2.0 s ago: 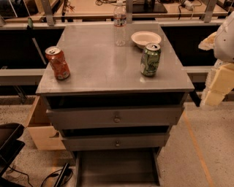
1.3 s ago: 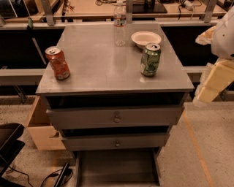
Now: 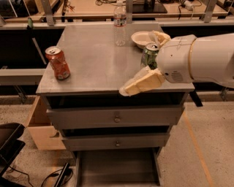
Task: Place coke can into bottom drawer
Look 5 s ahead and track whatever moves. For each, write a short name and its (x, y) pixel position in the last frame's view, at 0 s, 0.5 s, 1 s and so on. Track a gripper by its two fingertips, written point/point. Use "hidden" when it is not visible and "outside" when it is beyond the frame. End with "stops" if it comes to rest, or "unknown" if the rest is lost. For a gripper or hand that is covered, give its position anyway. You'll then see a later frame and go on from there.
red coke can: (58, 63) (58, 63) (58, 63) (58, 63) (58, 63) (58, 63) (57, 63) (57, 63) (57, 63) (56, 61) (50, 68)
robot gripper with yellow fingers: (123, 92)/(151, 34) (114, 83)/(145, 23) (99, 80)/(130, 26) (79, 76)/(110, 32) (62, 73)/(91, 37) (45, 70)/(73, 42) (42, 64)/(56, 49) (42, 63)/(55, 49) (43, 61)/(54, 49) (41, 60)/(53, 47) (33, 69)/(48, 50)

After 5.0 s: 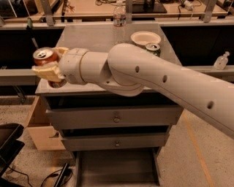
red coke can: (50, 68) (45, 106) (77, 141) (108, 133) (120, 133) (121, 136) (123, 151) (130, 165) (132, 172) (131, 172) (128, 170)
robot gripper with yellow fingers: (33, 69)/(48, 50) (26, 112)/(43, 87) (61, 146)/(75, 122) (97, 134)/(108, 118) (110, 132)/(120, 119) (111, 136)/(121, 123) (114, 153)/(122, 138) (123, 170)/(128, 153) (127, 177)/(129, 160) (125, 177)/(129, 161) (122, 176)/(125, 159)

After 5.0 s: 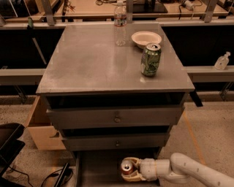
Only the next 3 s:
red coke can: (128, 170) (124, 168) (121, 169) (115, 167) (109, 167) (107, 167) (106, 168)
robot gripper with yellow fingers: (122, 176)/(125, 159) (119, 175)/(120, 160) (117, 176)/(118, 161) (110, 173)/(111, 159) (105, 174)/(105, 160) (103, 175)/(103, 161) (102, 176)/(102, 162)

